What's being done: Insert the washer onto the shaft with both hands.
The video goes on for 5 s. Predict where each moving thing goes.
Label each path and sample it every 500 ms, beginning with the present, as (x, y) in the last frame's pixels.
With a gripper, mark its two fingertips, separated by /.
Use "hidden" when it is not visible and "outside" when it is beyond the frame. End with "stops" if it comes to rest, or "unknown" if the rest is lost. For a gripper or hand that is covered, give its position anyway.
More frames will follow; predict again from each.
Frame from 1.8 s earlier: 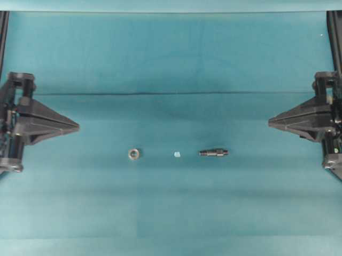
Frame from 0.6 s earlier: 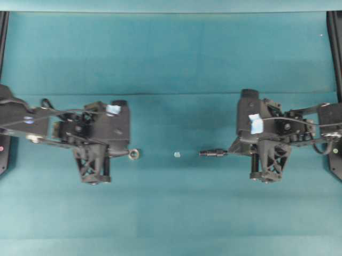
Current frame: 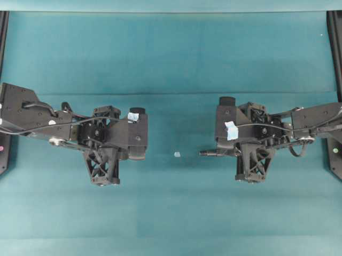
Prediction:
robot's left gripper: (135, 154)/(135, 155) (135, 149)/(135, 163) (134, 144)/(133, 174) (138, 143)/(138, 172) (139, 138)/(139, 167) (136, 139)/(137, 168) (136, 140)/(137, 169) (136, 141)/(137, 170) (137, 141)/(137, 170) stops
robot's right gripper: (222, 151)/(222, 151) (222, 152)/(222, 145) (220, 164)/(221, 134) (216, 170)/(216, 140) (218, 171)/(218, 142) (217, 171)/(216, 142) (218, 170)/(218, 141) (218, 165)/(219, 136) (219, 164)/(219, 136) (222, 164)/(222, 136) (222, 164)/(222, 136)

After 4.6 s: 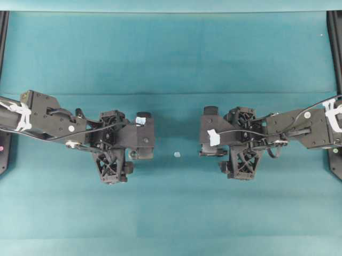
silver metal washer: (134, 154) (134, 154) (134, 154) (134, 155) (134, 156) (135, 155) (136, 154) (141, 152) (147, 150) (154, 148) (163, 150)
dark metal shaft: (214, 153) (214, 153) (214, 153) (214, 153) (213, 153) (211, 153) (208, 153) (203, 154) (197, 155) (190, 157) (183, 157)
robot's left gripper: (137, 141)/(137, 170) (139, 142)/(140, 170) (138, 148)/(139, 164) (138, 151)/(139, 162) (139, 152)/(139, 163) (139, 151)/(140, 162) (137, 148)/(138, 159) (146, 145)/(147, 158) (147, 139)/(148, 151) (153, 139)/(153, 151) (164, 141)/(164, 153)
robot's right gripper: (222, 164)/(222, 136) (222, 164)/(222, 136) (221, 157)/(221, 145) (220, 152)/(220, 149) (221, 153)/(221, 150) (218, 155)/(218, 152) (218, 155)/(218, 151) (210, 153)/(210, 150) (209, 161)/(208, 157) (201, 159)/(201, 156) (190, 160)/(190, 157)

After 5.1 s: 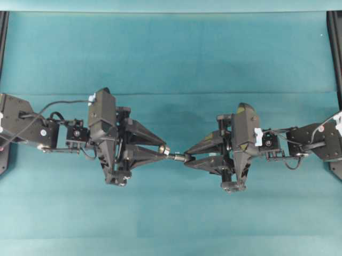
silver metal washer: (165, 150) (165, 151) (165, 152) (169, 153) (175, 152) (180, 152) (181, 154) (181, 156) (182, 155) stops
robot's left gripper: (165, 142)/(165, 154) (165, 144)/(165, 156) (164, 144)/(164, 156) (168, 145)/(169, 157) (176, 147)/(177, 159) (180, 149)/(181, 161) (177, 152)/(179, 164) (178, 153)/(180, 164) (183, 150)/(184, 162) (185, 150)/(186, 161) (186, 149)/(188, 161)

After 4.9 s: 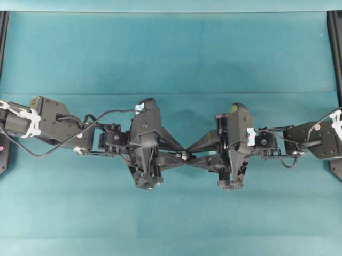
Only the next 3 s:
robot's left gripper: (186, 149)/(187, 161) (186, 137)/(190, 167) (181, 138)/(184, 168) (142, 138)/(143, 169) (126, 137)/(126, 169) stops

